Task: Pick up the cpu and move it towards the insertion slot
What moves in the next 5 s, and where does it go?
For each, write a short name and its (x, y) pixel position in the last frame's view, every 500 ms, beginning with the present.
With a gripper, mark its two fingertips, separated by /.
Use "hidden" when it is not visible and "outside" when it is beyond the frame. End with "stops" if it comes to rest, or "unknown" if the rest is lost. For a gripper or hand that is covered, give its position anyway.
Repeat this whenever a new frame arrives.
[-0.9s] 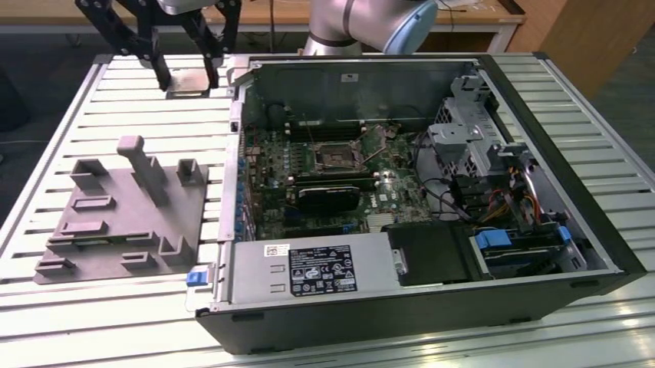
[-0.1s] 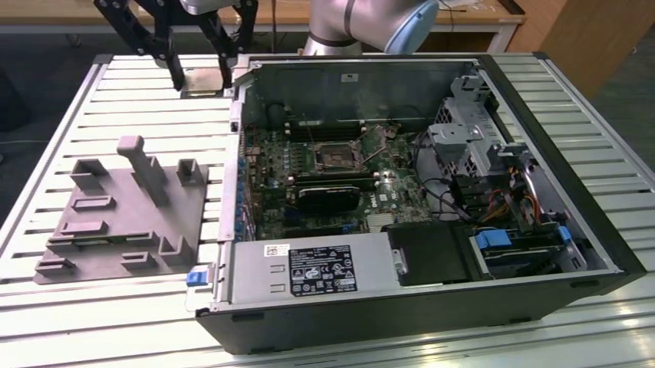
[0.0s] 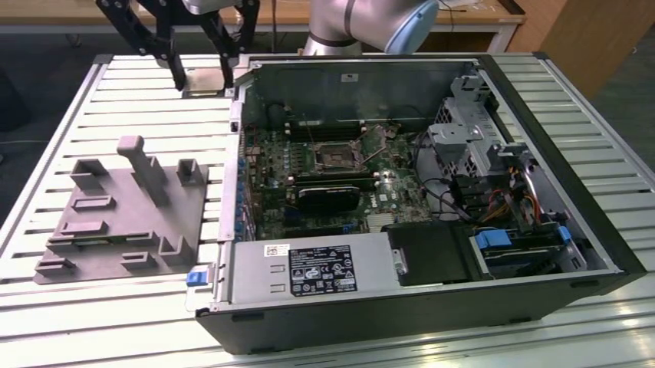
square silver CPU: (204, 82) (210, 82) (217, 82) (224, 82) (236, 81) (245, 81) (256, 80) (268, 80) (280, 80) (291, 79) (299, 78)
gripper: (228, 84)/(187, 85) (234, 84)/(193, 85) (241, 84)/(200, 85) (248, 84)/(207, 85) (260, 83)/(220, 84) (268, 83)/(228, 84) (278, 83)/(239, 84) (290, 82)/(250, 83) (301, 82)/(262, 83) (312, 82)/(274, 83) (320, 81)/(282, 82)

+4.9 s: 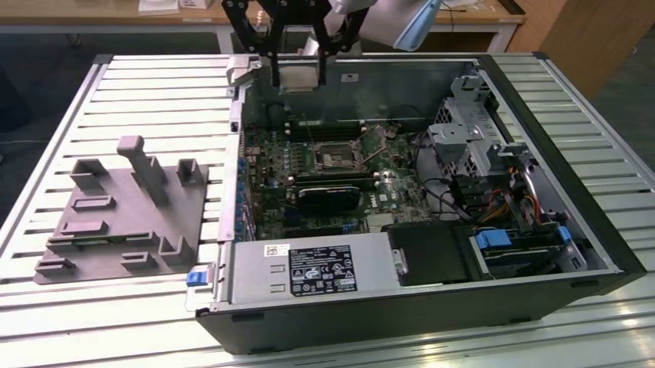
square silver CPU: (298, 79) (304, 77) (308, 73) (311, 70) (313, 66) (316, 62) (318, 59) (320, 54) (322, 50) (323, 46) (327, 45)
gripper: (318, 82)/(280, 82) (324, 80)/(286, 81) (327, 77)/(290, 78) (328, 72)/(292, 73) (330, 68)/(295, 69) (333, 64)/(299, 65) (336, 61)/(302, 61) (337, 56)/(304, 56) (338, 51)/(306, 51) (339, 48)/(307, 48) (342, 46)/(311, 46)

